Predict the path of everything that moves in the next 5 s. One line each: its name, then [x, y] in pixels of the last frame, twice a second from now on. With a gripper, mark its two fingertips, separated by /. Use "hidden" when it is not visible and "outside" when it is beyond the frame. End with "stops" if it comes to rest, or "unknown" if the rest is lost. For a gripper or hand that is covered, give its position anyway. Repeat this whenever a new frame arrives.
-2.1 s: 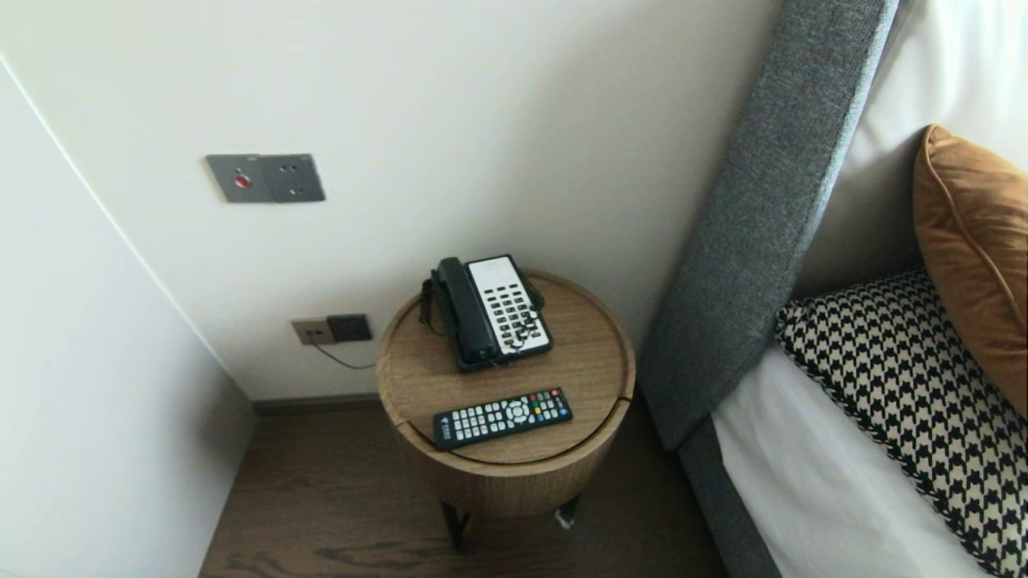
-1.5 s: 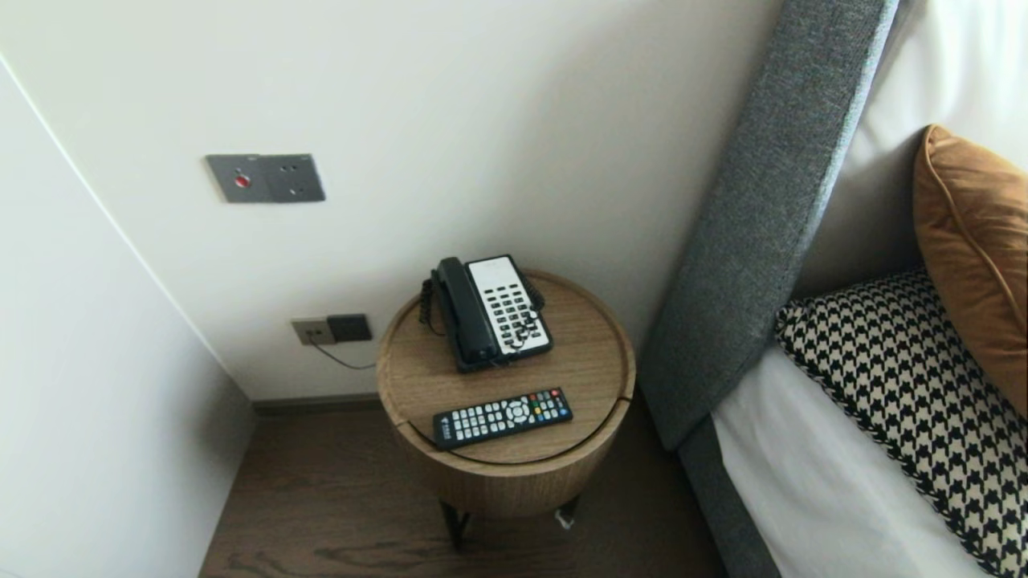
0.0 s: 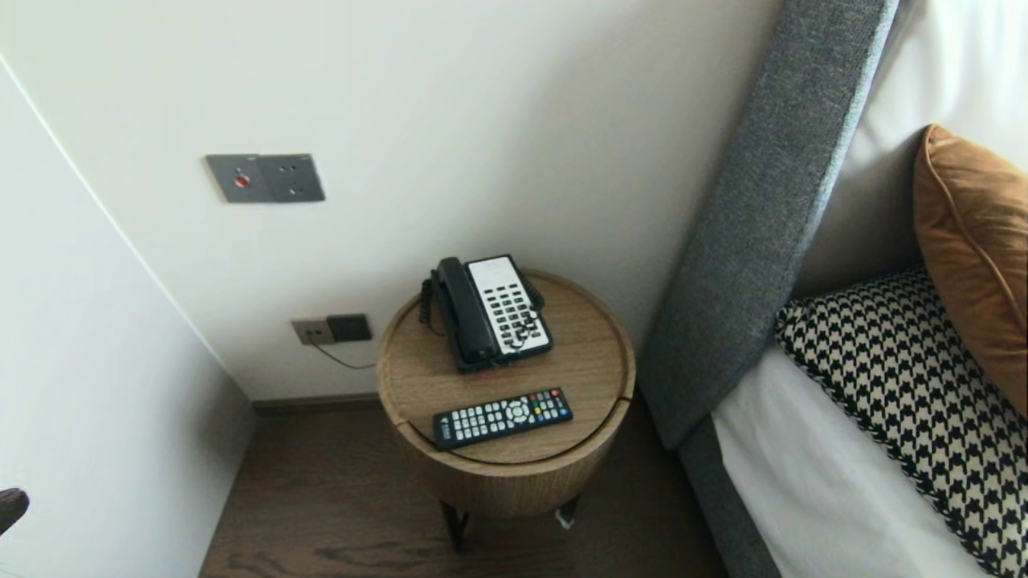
wooden drawer with curved front: [511, 437] [511, 437] [511, 437] [511, 437] [511, 437] [511, 437] [511, 437] [513, 447] [517, 463] [521, 479] [524, 495]
robot's left gripper: [15, 501]/[18, 502] [194, 477]/[196, 478] [378, 469]/[380, 469] [479, 479]/[481, 479] [507, 465]/[508, 465] [511, 447]/[513, 447] [511, 455]/[513, 455] [507, 475]/[508, 475] [512, 497]/[514, 498] [510, 533]/[511, 533] [507, 563]/[509, 564]

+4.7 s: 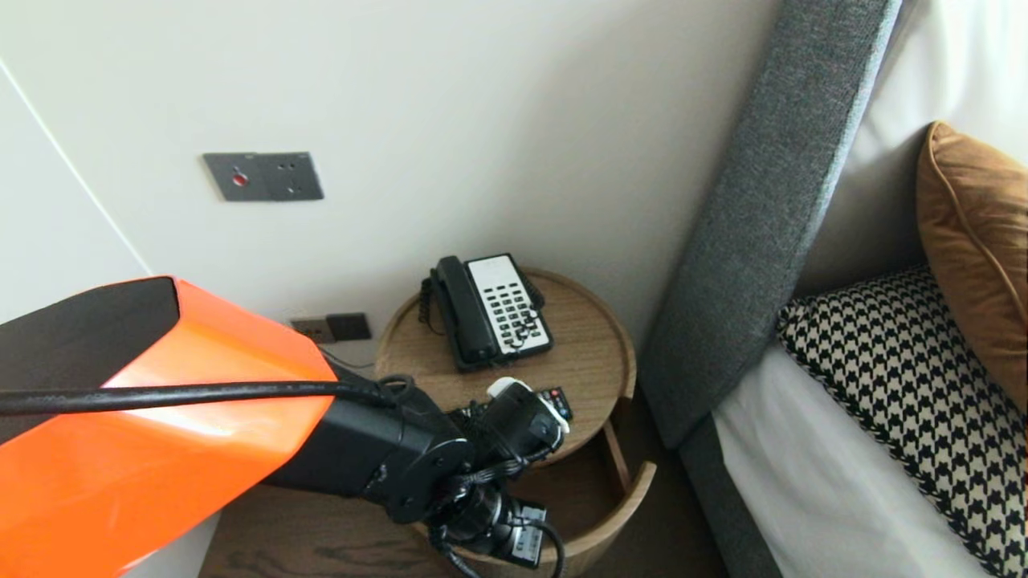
wooden drawer with curved front: [522, 485] [525, 500] [529, 515] [532, 529] [535, 541] [537, 551] stops
robot's left gripper: [509, 540]/[510, 541] [506, 574]/[508, 575] outside outside outside outside outside [535, 569]/[537, 569] [520, 467]/[522, 467] [495, 409]/[496, 410] [491, 394]/[505, 426]

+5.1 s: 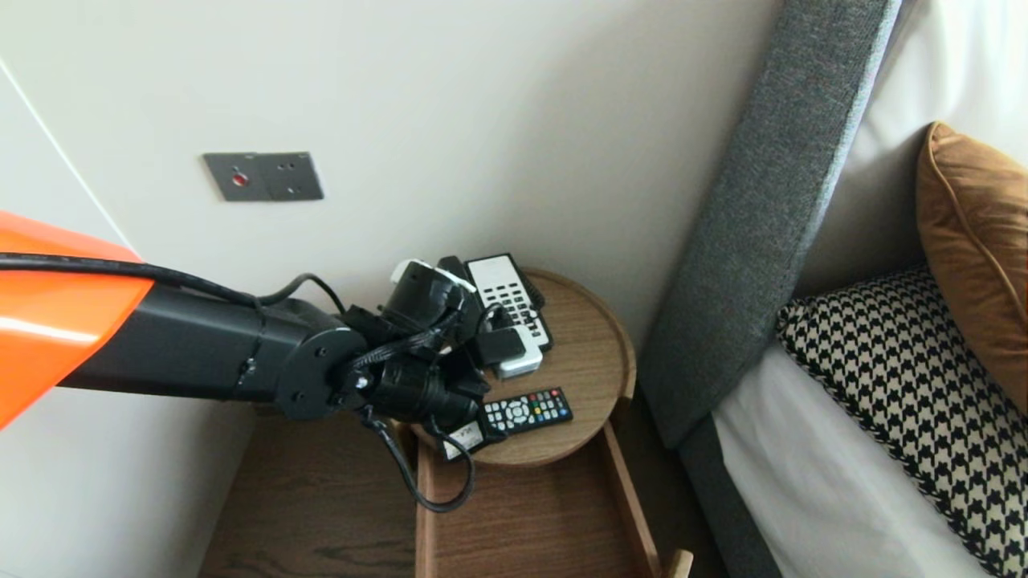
robot's left gripper: [490, 392]/[506, 435] [491, 381]/[510, 443] [481, 387]/[504, 454] [495, 391]/[519, 462] [505, 393]/[534, 460] [508, 394]/[537, 460] [508, 395]/[538, 461] [509, 390]/[539, 456] [508, 384]/[539, 448] [514, 403]/[529, 434] [511, 405]/[526, 436]

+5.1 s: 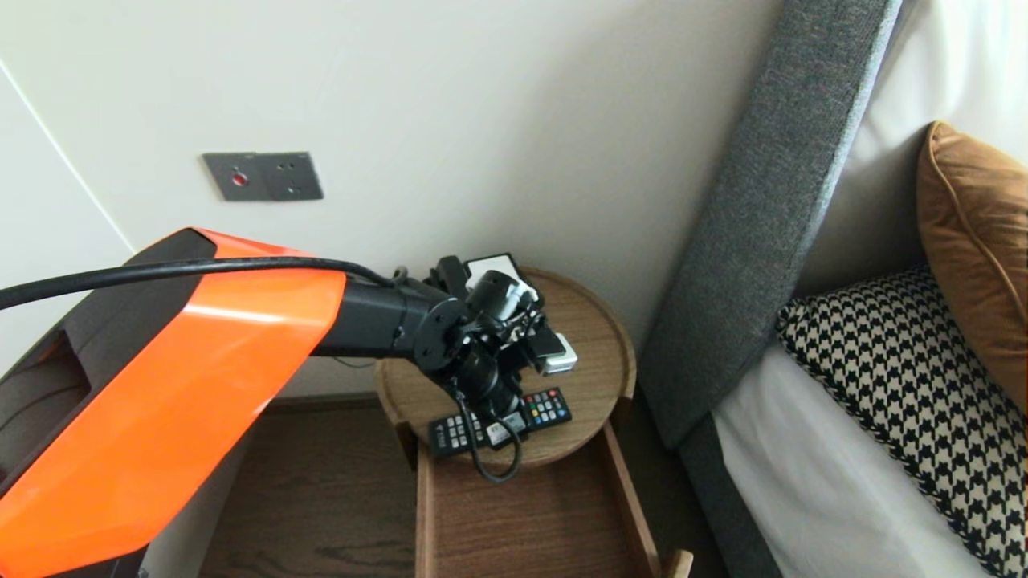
black remote control: [500, 422] [500, 428] [509, 432] [512, 437] [512, 437] [512, 437] [512, 437] [512, 437] [512, 438] [513, 441] [503, 475]
robot's left gripper: [512, 404]/[526, 435] [512, 408]/[526, 440] [526, 410]/[540, 443] [525, 417]/[538, 451] [520, 408]/[543, 463] [513, 398]/[535, 464] [513, 396]/[537, 465] [515, 407]/[534, 464] [520, 420]/[531, 453] [521, 421]/[533, 455] [515, 446]/[525, 485]

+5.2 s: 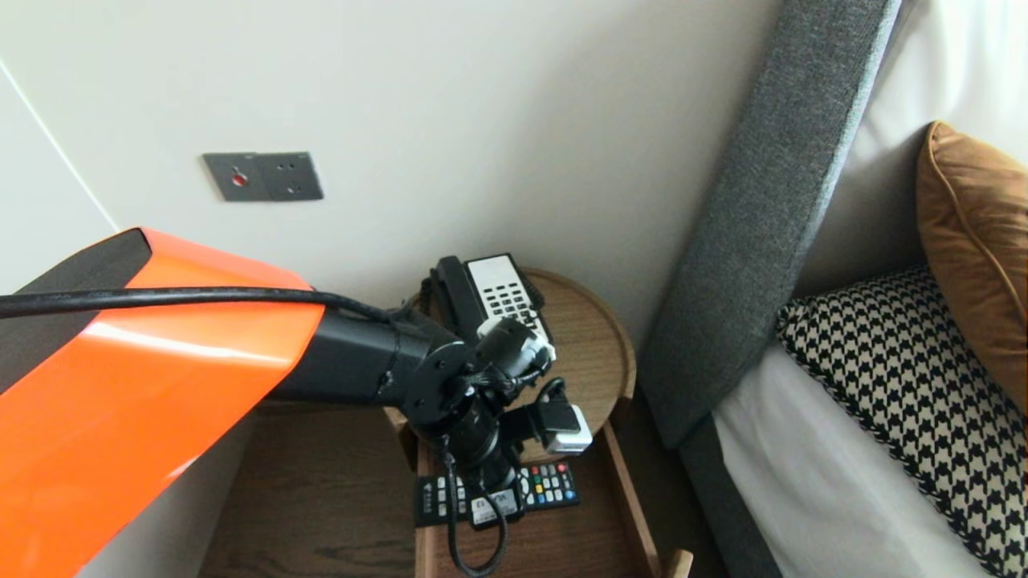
black remote control: [496, 495] [502, 517] [516, 531] [524, 539] [525, 551] [528, 556] stops
robot's left gripper: [507, 472]/[516, 514] [513, 495]/[523, 539] [526, 506]/[537, 550] [532, 515]/[544, 557] [532, 528]/[543, 569] [538, 539]/outside [536, 546]/outside [539, 544]/outside [533, 536]/outside [541, 509]/outside [533, 493]/[554, 554]

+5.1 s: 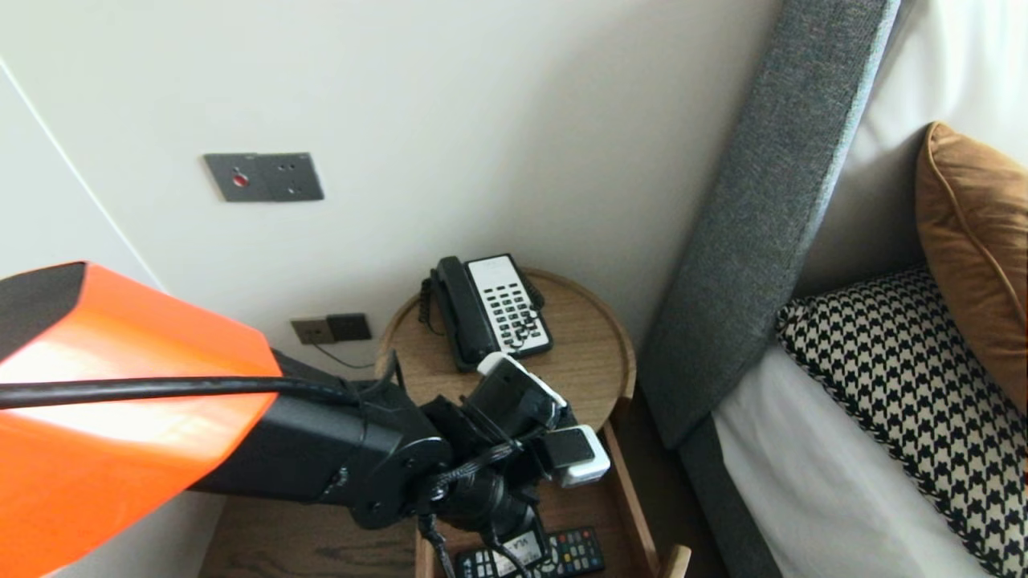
wooden drawer with curved front: [535, 547] [535, 547] [535, 547] [535, 547] [535, 547] [534, 541] [527, 509] [520, 478] [514, 449] [510, 434] [509, 429]
robot's left gripper: [530, 492]/[549, 546] [488, 519]/[489, 521] outside outside outside outside outside [484, 555]/[485, 556] [493, 508]/[495, 509] [492, 484]/[493, 485] [496, 465]/[497, 466]

